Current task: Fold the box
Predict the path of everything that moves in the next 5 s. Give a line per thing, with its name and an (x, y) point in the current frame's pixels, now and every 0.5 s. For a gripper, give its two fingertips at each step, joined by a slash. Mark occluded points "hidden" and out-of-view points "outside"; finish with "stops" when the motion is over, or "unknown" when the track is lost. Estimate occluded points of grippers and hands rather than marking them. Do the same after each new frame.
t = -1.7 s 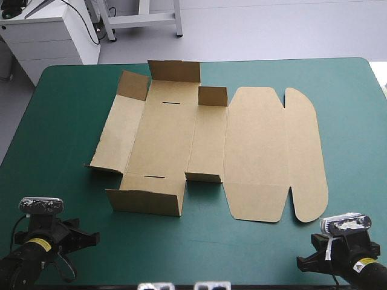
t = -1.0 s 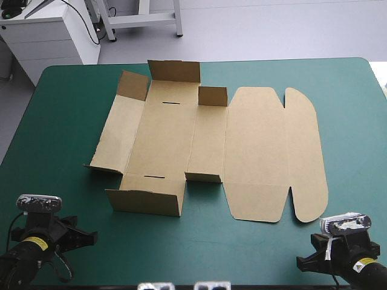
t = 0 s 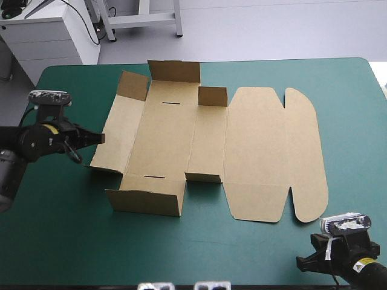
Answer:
brown cardboard box: (213, 145) (213, 145) (213, 145) (213, 145) (213, 145) (213, 145) (213, 145) (215, 145) (211, 140) (227, 155) (233, 177)
left gripper: (74, 128)/(79, 129) (75, 130)/(80, 130) (77, 133)/(81, 131) (76, 137)/(86, 131) (78, 143)/(97, 132) (100, 143)/(118, 132) (116, 143)/(135, 134) (123, 143)/(131, 139) (124, 124)/(128, 123) (140, 105)/(143, 103) (176, 97)/(177, 94)

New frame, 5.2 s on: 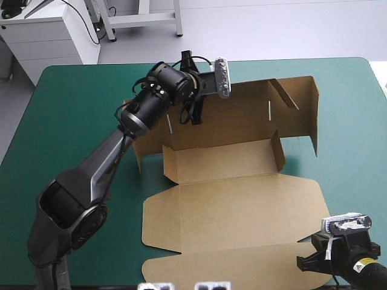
brown cardboard box: (233, 186) (240, 190) (246, 194) (250, 196) stops
left gripper: (195, 95)/(195, 92) (209, 106)/(209, 102) (223, 117)/(224, 113) (232, 123)/(232, 120) stops
right gripper: (313, 238)/(317, 237) (322, 206)/(326, 205) (331, 175)/(335, 173) (331, 140)/(334, 138) (316, 99)/(320, 98) (320, 100)/(323, 98) (307, 123)/(310, 121) (284, 146)/(285, 143) (275, 155)/(276, 152) (275, 160)/(276, 156) (281, 156)/(282, 153)

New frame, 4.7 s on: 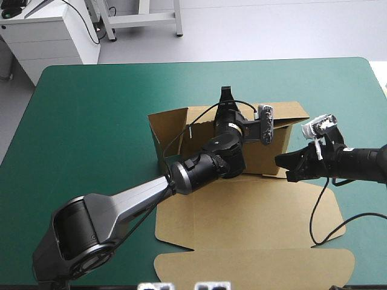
brown cardboard box: (245, 198) (248, 197) (251, 197) (253, 196) (253, 196) (255, 194) (258, 191) (253, 192) stops
left gripper: (232, 123)/(232, 120) (232, 123)/(232, 120) (232, 123)/(232, 120) (232, 123)/(232, 120) (232, 123)/(232, 120) (232, 122)/(232, 118) (234, 119)/(234, 115) (237, 117)/(237, 113) stops
right gripper: (275, 162)/(276, 158) (284, 153)/(286, 150) (293, 144)/(295, 141) (305, 134)/(307, 132) (285, 142)/(287, 139) (304, 126)/(307, 123) (338, 104)/(341, 101) (342, 92)/(345, 90) (341, 94)/(344, 92) (330, 121)/(333, 119) (320, 132)/(322, 130)

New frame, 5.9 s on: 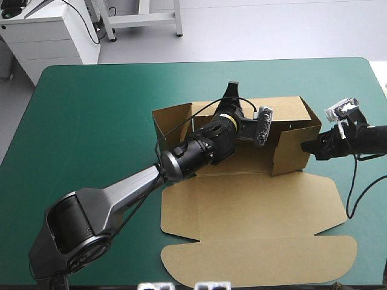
brown cardboard box: (250, 192) (253, 192) (255, 191) (261, 189) (261, 187) (256, 186) (251, 189) (240, 197) (228, 195) (218, 186) (211, 181)
left gripper: (237, 117)/(238, 113) (237, 116)/(237, 113) (236, 116)/(237, 112) (242, 120)/(240, 108) (255, 139)/(247, 112) (269, 158)/(259, 125) (228, 128)/(210, 102) (126, 81)/(107, 69) (66, 81)/(63, 78) (70, 102)/(68, 99) (73, 117)/(72, 112)
right gripper: (301, 147)/(302, 144) (293, 141)/(295, 138) (286, 135)/(287, 132) (289, 124)/(295, 119) (287, 123)/(292, 119) (288, 122)/(292, 119) (287, 125)/(292, 122) (278, 132)/(283, 130) (266, 130)/(271, 129) (257, 127)/(263, 126) (253, 118)/(268, 117)

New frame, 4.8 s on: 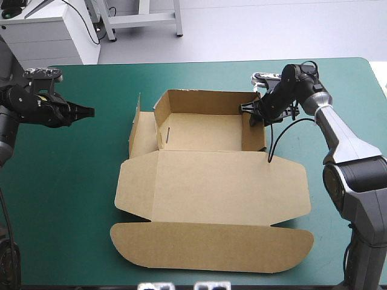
brown cardboard box: (212, 181) (211, 182) (211, 182) (212, 180) (216, 181) (217, 162) (215, 142) (205, 146) (198, 147) (195, 148) (195, 153)
left gripper: (73, 117)/(72, 112) (73, 117)/(72, 112) (73, 117)/(72, 112) (73, 117)/(73, 113) (72, 115)/(72, 111) (86, 101)/(87, 98) (106, 87)/(108, 84) (117, 90)/(118, 86) (120, 93)/(121, 89) (126, 93)/(127, 89) (138, 101)/(139, 98)
right gripper: (251, 124)/(258, 123) (260, 98)/(280, 97) (259, 122)/(277, 120) (252, 133)/(262, 132) (250, 129)/(256, 128) (257, 109)/(262, 108) (260, 89)/(266, 88) (249, 88)/(255, 86) (240, 86)/(245, 85) (235, 88)/(241, 86) (231, 93)/(236, 91)

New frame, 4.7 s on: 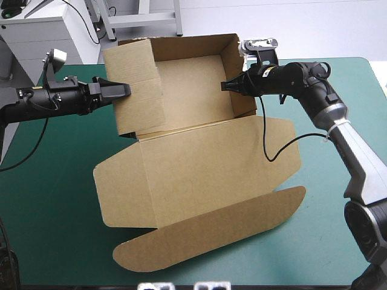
brown cardboard box: (194, 149) (196, 155) (192, 159) (192, 164) (193, 171) (195, 191) (191, 204) (193, 206) (200, 207) (202, 211) (203, 213)
left gripper: (129, 92)/(131, 89) (143, 106)/(144, 102) (141, 111)/(142, 107) (131, 120)/(134, 117) (123, 126)/(127, 124) (135, 141)/(141, 141) (140, 151)/(145, 151) (144, 152)/(152, 152) (142, 145)/(164, 146) (142, 125)/(170, 125) (141, 115)/(171, 115)
right gripper: (235, 88)/(240, 87) (229, 95)/(234, 94) (224, 100)/(229, 99) (224, 103)/(229, 101) (226, 109)/(232, 108) (238, 136)/(243, 135) (239, 152)/(244, 151) (236, 150)/(249, 149) (235, 141)/(257, 138) (239, 125)/(264, 121) (242, 118)/(268, 114)

